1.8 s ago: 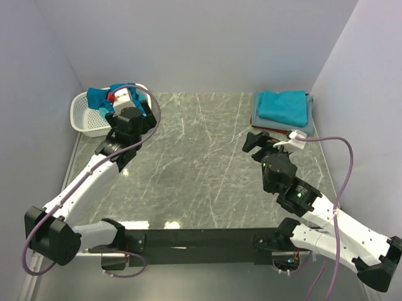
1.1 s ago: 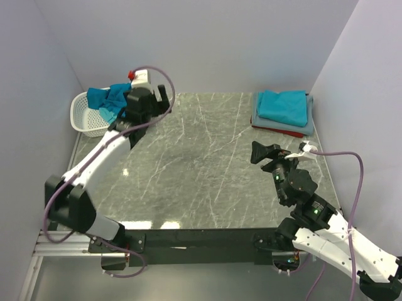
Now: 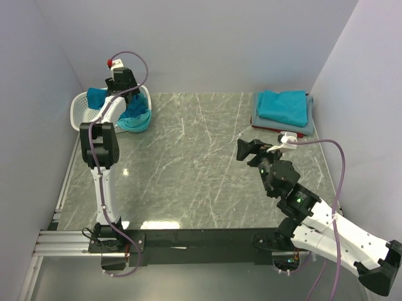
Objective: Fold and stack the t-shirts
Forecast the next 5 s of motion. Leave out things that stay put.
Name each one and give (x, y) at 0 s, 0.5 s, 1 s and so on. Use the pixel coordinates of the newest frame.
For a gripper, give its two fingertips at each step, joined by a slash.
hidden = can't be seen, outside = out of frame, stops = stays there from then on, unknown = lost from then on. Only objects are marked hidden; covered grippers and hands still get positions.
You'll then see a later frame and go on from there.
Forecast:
dark teal t-shirt: (117, 102) (132, 80) (153, 67) (177, 174) (179, 177) (181, 178) (181, 178) (182, 178) (191, 169) (198, 161) (205, 154)
robot's left gripper: (120, 94)/(133, 89) (123, 81)/(123, 81) (125, 22)/(125, 22) (166, 109)/(180, 106) (147, 154)/(163, 149) (138, 174)/(154, 167) (140, 182)/(156, 175) (157, 179)/(157, 179) (175, 144)/(175, 144) (162, 139)/(181, 134) (154, 168)/(167, 164)
robot's right gripper: (240, 139)/(259, 141) (242, 138)/(260, 140) (243, 140)/(261, 143) (245, 145)/(262, 149) (225, 159)/(243, 161) (215, 175)/(231, 176) (212, 178)/(225, 179) (219, 179)/(219, 179) (236, 148)/(236, 148) (230, 143)/(244, 145) (229, 151)/(243, 154)

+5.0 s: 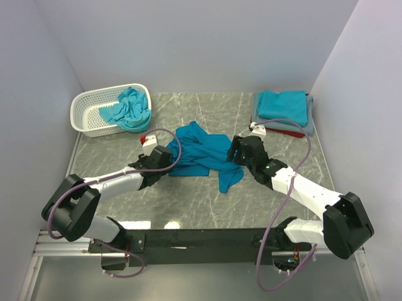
dark teal t-shirt: (205, 154) (205, 154) (205, 154) (205, 154) (200, 151) (196, 149) (195, 149) (190, 145) (178, 135) (181, 134) (190, 142)
robot's left gripper: (155, 169)/(168, 165) (164, 171)/(174, 168) (168, 172)/(172, 171) (169, 167)/(169, 167) (145, 127)/(145, 127) (130, 132)/(130, 132) (131, 132)/(131, 132) (129, 124)/(129, 124) (109, 95)/(109, 95) (86, 92)/(86, 92) (101, 62)/(101, 62)
robot's right gripper: (229, 151)/(243, 154) (231, 155)/(245, 158) (230, 155)/(244, 158) (228, 161)/(241, 163) (227, 180)/(239, 182) (222, 188)/(230, 189) (223, 191)/(226, 191) (234, 182)/(234, 182) (265, 159)/(265, 159) (288, 125)/(288, 125) (300, 98)/(300, 98)

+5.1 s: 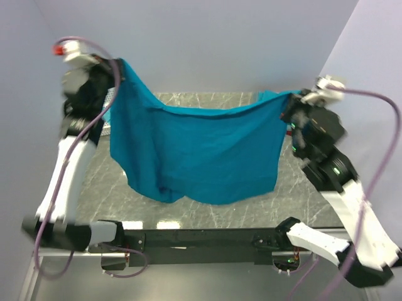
dark teal t-shirt: (193, 145) (200, 120) (188, 128) (191, 147) (209, 167) (207, 168) (205, 168) (205, 167) (205, 164) (207, 159) (208, 157)
robot's left gripper: (121, 59)/(121, 59) (125, 68)/(125, 68) (70, 64)/(70, 64) (78, 43)/(78, 43) (181, 81)/(186, 80) (182, 101)/(199, 101) (164, 142)/(182, 140) (159, 148)/(177, 145) (162, 141)/(179, 138) (169, 132)/(186, 128) (169, 131)/(185, 127)
robot's right gripper: (291, 93)/(291, 93) (292, 92)/(292, 92) (330, 98)/(330, 98) (335, 100)/(335, 100) (298, 113)/(300, 114) (274, 116)/(290, 122) (237, 152)/(250, 155) (234, 166)/(247, 169) (234, 161)/(244, 164) (235, 155)/(245, 159) (238, 153)/(247, 155)

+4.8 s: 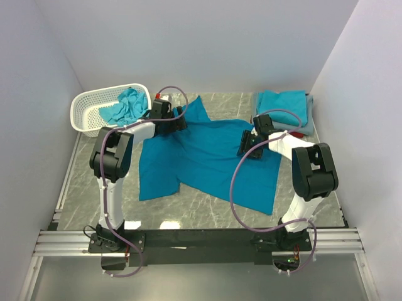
dark teal t-shirt: (208, 157) (208, 157) (208, 156) (213, 151) stops
robot's left gripper: (170, 130)/(187, 127) (167, 131)/(185, 128) (165, 153)/(183, 150) (170, 143)/(187, 139) (168, 141)/(186, 138) (137, 170)/(155, 161) (133, 182)/(145, 174) (137, 183)/(147, 178) (144, 178)/(144, 178) (147, 167)/(147, 167) (150, 166)/(150, 166)
robot's right gripper: (238, 154)/(247, 157) (225, 159)/(234, 160) (224, 173)/(233, 175) (224, 165)/(234, 166) (227, 158)/(237, 160) (223, 155)/(233, 156) (226, 159)/(236, 161) (229, 161)/(239, 163) (230, 161)/(240, 162) (237, 174)/(247, 176) (249, 189)/(257, 192)

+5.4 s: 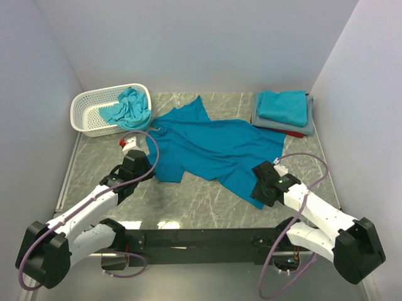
dark teal t-shirt: (214, 149) (214, 149) (214, 149) (213, 152) (210, 156) (210, 156) (212, 154) (213, 150) (214, 147) stops
robot's left gripper: (153, 168)/(153, 168) (156, 168)/(156, 168) (156, 168)/(156, 168) (153, 168)/(153, 168) (146, 172)/(146, 172) (150, 170)/(150, 170) (155, 155)/(155, 155) (154, 140)/(154, 140) (158, 126)/(158, 126) (162, 118)/(162, 118) (164, 110)/(164, 110)
robot's right gripper: (254, 197)/(262, 201) (256, 202)/(263, 207) (258, 207)/(258, 207) (256, 211)/(256, 211) (253, 217)/(253, 217) (251, 208)/(251, 208) (259, 188)/(259, 188) (264, 184)/(264, 184) (269, 180)/(269, 180) (271, 180)/(271, 180) (272, 177)/(272, 177)

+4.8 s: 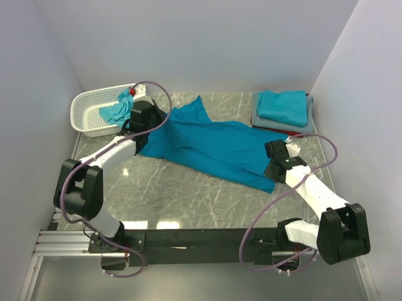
robot's left gripper: (164, 113)/(164, 113) (166, 110)/(166, 110) (168, 108)/(168, 108) (168, 106)/(168, 106) (169, 104)/(169, 104) (162, 101)/(177, 97) (163, 129)/(178, 125) (160, 139)/(174, 135) (155, 147)/(170, 142) (149, 153)/(165, 147) (150, 149)/(165, 144)
robot's right gripper: (272, 177)/(272, 177) (272, 177)/(272, 177) (274, 176)/(274, 176) (276, 175)/(276, 175) (276, 170)/(276, 170) (274, 155)/(284, 160) (243, 165)/(253, 168) (237, 170)/(247, 173) (241, 180)/(251, 184) (249, 186)/(259, 190) (223, 161)/(234, 162)

